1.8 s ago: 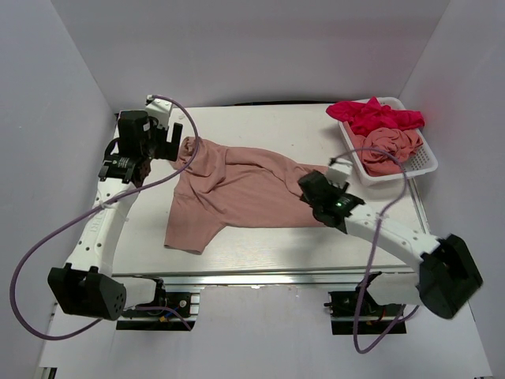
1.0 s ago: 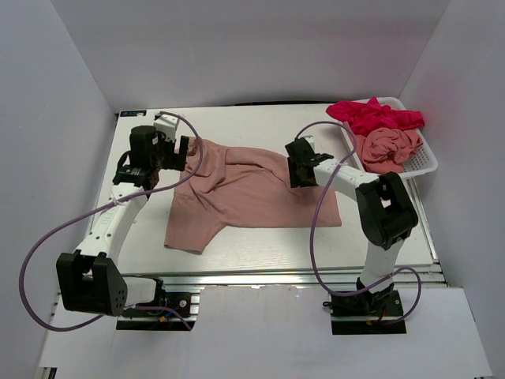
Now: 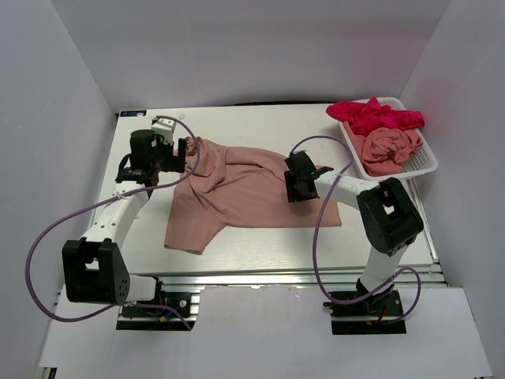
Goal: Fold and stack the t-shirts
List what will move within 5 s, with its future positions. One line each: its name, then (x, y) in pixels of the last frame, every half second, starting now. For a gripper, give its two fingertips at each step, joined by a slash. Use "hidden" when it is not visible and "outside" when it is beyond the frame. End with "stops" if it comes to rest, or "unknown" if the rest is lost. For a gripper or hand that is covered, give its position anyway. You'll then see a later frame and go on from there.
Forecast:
dusty pink t-shirt: (239, 191) (239, 191) (240, 191) (244, 188) (249, 186) stops
robot's left gripper: (158, 153)/(182, 158) (160, 155)/(184, 160) (161, 157)/(185, 161) (163, 161)/(187, 166) (164, 164)/(187, 168) (163, 160)/(186, 165) (154, 144)/(173, 146) (173, 146)/(188, 145) (182, 153)/(193, 148) (182, 146)/(190, 142) (183, 147)/(188, 145)
robot's right gripper: (293, 198)/(305, 197) (292, 193)/(300, 191) (302, 182)/(302, 182) (316, 122)/(316, 122) (333, 133)/(333, 133) (303, 127)/(325, 126) (265, 152)/(286, 148) (263, 166)/(284, 162) (267, 165)/(287, 161) stops

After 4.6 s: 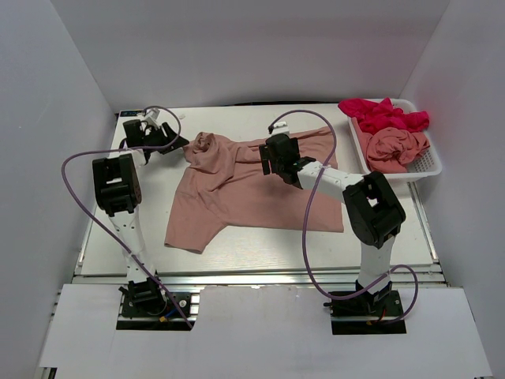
dusty pink t-shirt: (252, 185) (252, 185) (251, 184) (234, 173) (234, 173) (234, 173) (234, 173) (234, 173) (234, 172) (244, 178) (250, 179)
robot's left gripper: (182, 145)/(188, 142) (185, 147)/(186, 146) (179, 141)/(179, 141) (149, 103)/(149, 103) (162, 119)/(180, 118) (155, 130)/(175, 131) (177, 163)/(195, 164) (187, 153)/(204, 155) (187, 144)/(205, 147) (183, 141)/(202, 144) (174, 130)/(194, 133)
robot's right gripper: (269, 164)/(289, 160) (270, 164)/(289, 160) (271, 165)/(289, 161) (270, 166)/(287, 162) (275, 173)/(295, 170) (309, 178)/(331, 181) (316, 186)/(337, 191) (316, 196)/(334, 203) (325, 198)/(325, 198) (339, 206)/(339, 206) (338, 206)/(351, 213)

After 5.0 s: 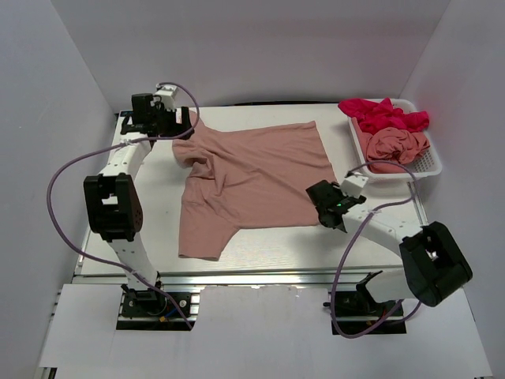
robot's left gripper: (172, 128)/(192, 131) (158, 135)/(175, 134) (171, 130)/(187, 128) (188, 133)/(204, 133) (190, 129)/(205, 130) (187, 125)/(203, 125) (187, 125)/(202, 124) (189, 122)/(203, 121) (188, 117)/(201, 115) (178, 112)/(195, 110) (159, 98)/(180, 97)
robot's right gripper: (334, 204)/(350, 213) (249, 214)/(268, 205) (216, 246)/(228, 229) (207, 254)/(217, 236) (206, 256)/(216, 238) (201, 258)/(211, 240) (197, 260)/(206, 246) (198, 250)/(198, 250) (204, 261)/(204, 261) (204, 276)/(208, 262) (205, 256)/(216, 237)

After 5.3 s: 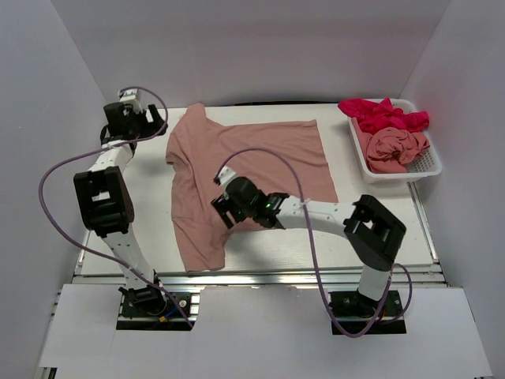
robot's left gripper: (146, 128)/(166, 125) (157, 144)/(170, 138) (168, 137)/(179, 131) (198, 129)/(208, 127) (167, 120)/(182, 120) (165, 125)/(180, 125) (171, 132)/(185, 132) (172, 147)/(188, 148) stops
robot's right gripper: (222, 218)/(237, 204) (245, 189)/(264, 180) (246, 187)/(263, 179) (247, 187)/(262, 180) (247, 195)/(262, 189) (246, 196)/(261, 190) (266, 167)/(283, 165) (299, 131)/(316, 132) (318, 127)/(333, 129) (313, 127)/(325, 128) (307, 129)/(318, 130)

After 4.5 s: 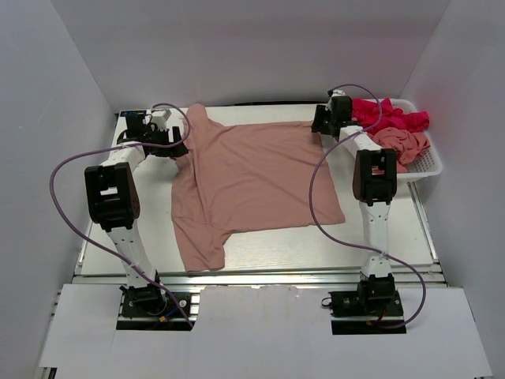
dusty pink t-shirt: (246, 181) (246, 181) (246, 181) (251, 180) (265, 170) stops
robot's left gripper: (172, 150)/(188, 151) (173, 150)/(189, 150) (174, 148)/(189, 149) (174, 152)/(190, 153) (174, 154)/(190, 155) (174, 144)/(189, 145) (181, 130)/(193, 127) (199, 125)/(206, 119) (195, 130)/(205, 127) (168, 135)/(180, 132) (185, 134)/(195, 131)
robot's right gripper: (313, 127)/(324, 128) (306, 129)/(318, 131) (309, 133)/(309, 133) (319, 130)/(319, 130) (333, 112)/(333, 112) (308, 113)/(325, 115) (260, 121)/(277, 117) (264, 128)/(280, 125) (267, 138)/(280, 136) stops

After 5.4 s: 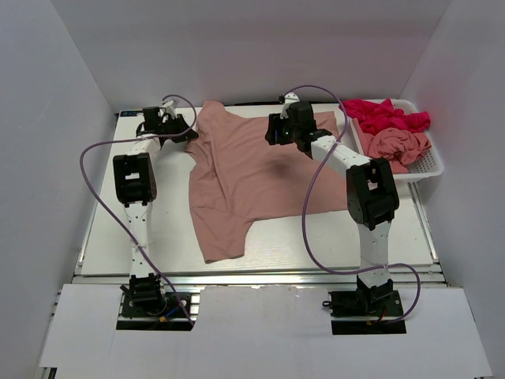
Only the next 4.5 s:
dusty pink t-shirt: (266, 170) (261, 169) (252, 168) stops
robot's left gripper: (196, 136)/(197, 136) (185, 136)/(185, 136) (169, 136)/(179, 135) (163, 144)/(180, 141) (175, 195)/(191, 197) (167, 194)/(186, 198) (158, 176)/(180, 177) (157, 171)/(178, 171) (156, 171)/(177, 171) (156, 167)/(177, 166)
robot's right gripper: (266, 137)/(278, 135) (266, 138)/(278, 136) (265, 138)/(278, 136) (285, 154)/(302, 155) (309, 170)/(326, 175) (241, 220)/(255, 212) (242, 249)/(255, 240) (231, 249)/(243, 241) (233, 248)/(233, 248) (219, 258)/(219, 258)

